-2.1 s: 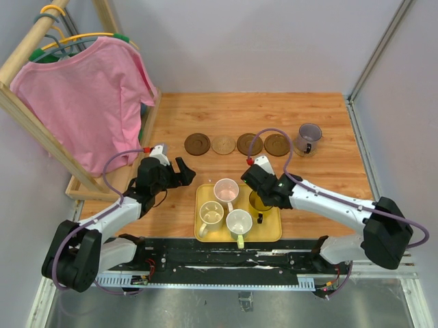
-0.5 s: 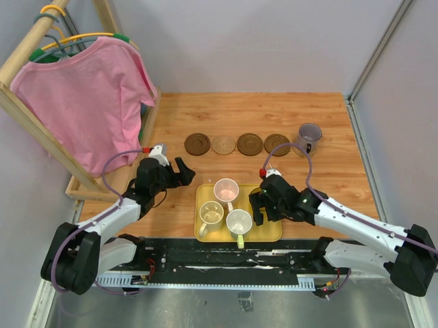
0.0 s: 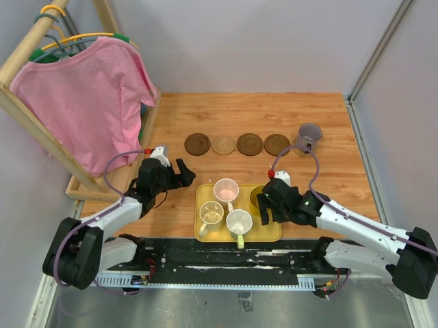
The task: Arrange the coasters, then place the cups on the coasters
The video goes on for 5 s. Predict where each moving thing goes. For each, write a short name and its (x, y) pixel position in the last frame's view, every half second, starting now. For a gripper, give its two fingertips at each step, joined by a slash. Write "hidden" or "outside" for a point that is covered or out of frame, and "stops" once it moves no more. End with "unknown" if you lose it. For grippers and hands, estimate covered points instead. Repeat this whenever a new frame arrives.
yellow glass cup: (261, 201) (262, 200) (262, 198) (264, 194) (265, 187) hidden (283, 139) (281, 138) stops
robot's right gripper: (263, 217)/(287, 213) (264, 217)/(281, 214) (263, 216)/(273, 214) (265, 213)/(268, 213) (270, 206)/(273, 205) (274, 171)/(277, 170) (282, 154)/(286, 154) (280, 152)/(283, 151) (279, 153)/(283, 152) stops

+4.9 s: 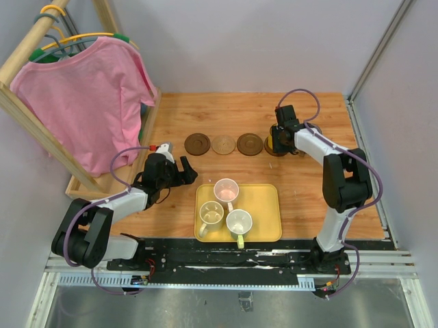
light green mug: (239, 224) (239, 224) (239, 224) (239, 224) (239, 224) (239, 224) (239, 224) (239, 224) (241, 223) (248, 211) (254, 198)
robot's right gripper: (276, 152)/(284, 151) (276, 154)/(283, 154) (275, 155)/(282, 154) (274, 156)/(281, 156) (272, 158)/(282, 158) (256, 169)/(280, 166) (245, 201)/(269, 195) (241, 217)/(264, 208) (250, 216)/(252, 215) (262, 206)/(263, 205) (266, 192)/(267, 191)

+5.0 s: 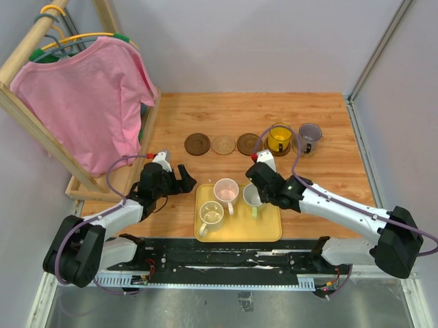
robot's right gripper: (265, 191)/(266, 191) (257, 188)/(273, 182) (244, 191)/(269, 184) (246, 201)/(271, 198) (243, 196)/(269, 191) (243, 196)/(268, 189) (267, 170)/(282, 168) (275, 188)/(280, 188) (267, 189)/(272, 189) (268, 189)/(269, 189) (271, 185)/(272, 185)

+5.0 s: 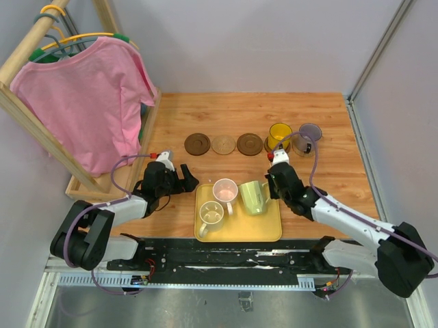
light green mug: (254, 197) (254, 209) (259, 204) (268, 191) (268, 199) (270, 208) (273, 211) stops
robot's left gripper: (181, 183)/(198, 181) (179, 187)/(196, 185) (178, 187)/(196, 186) (183, 177)/(200, 178) (190, 174)/(206, 176) (192, 175)/(208, 177) (194, 175)/(210, 178) (200, 178)/(216, 183) (206, 181)/(222, 188) stops
robot's right gripper: (271, 185)/(272, 185) (271, 192)/(272, 192) (277, 199)/(277, 199) (289, 187)/(290, 187) (286, 194)/(287, 194) (274, 192)/(290, 190) (271, 178)/(301, 181) (304, 178)/(324, 184) (287, 167)/(316, 151) (299, 122)/(338, 116) (312, 97)/(340, 99)

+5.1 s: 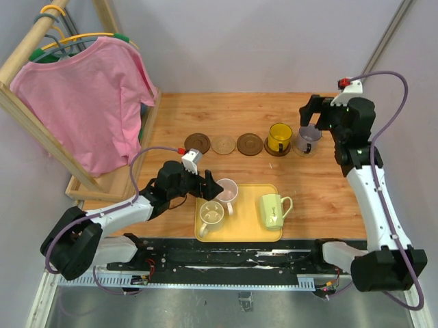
light green mug: (273, 211) (273, 211) (273, 211) (273, 211) (273, 210) (272, 208) (270, 204) (268, 198) (266, 191) (264, 181) (270, 209)
robot's right gripper: (301, 109)/(328, 109) (290, 161)/(304, 160) (286, 186)/(295, 188) (286, 197)/(294, 199) (286, 198)/(292, 200) (285, 201)/(288, 202) (287, 193)/(290, 194) (278, 188)/(281, 188) (268, 182)/(271, 181) (262, 170)/(265, 169) (267, 198)/(270, 197)

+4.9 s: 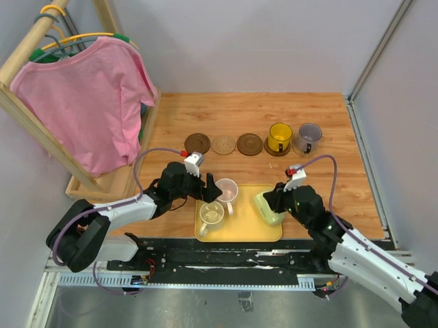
robot's left gripper: (206, 184)/(222, 192) (206, 184)/(222, 192) (206, 183)/(222, 190) (209, 183)/(224, 192) (236, 164)/(243, 182) (251, 174)/(247, 188) (264, 194)/(261, 204) (266, 189)/(264, 199) (266, 194)/(264, 202) (264, 201)/(264, 202) (263, 202)/(263, 202)
robot's right gripper: (265, 194)/(268, 193) (268, 202)/(279, 201) (266, 203)/(283, 201) (263, 182)/(285, 178) (282, 172)/(308, 170) (293, 175)/(318, 174) (287, 177)/(312, 176) (284, 180)/(308, 179) (282, 180)/(305, 179) (279, 181)/(302, 180) (282, 182)/(303, 182)

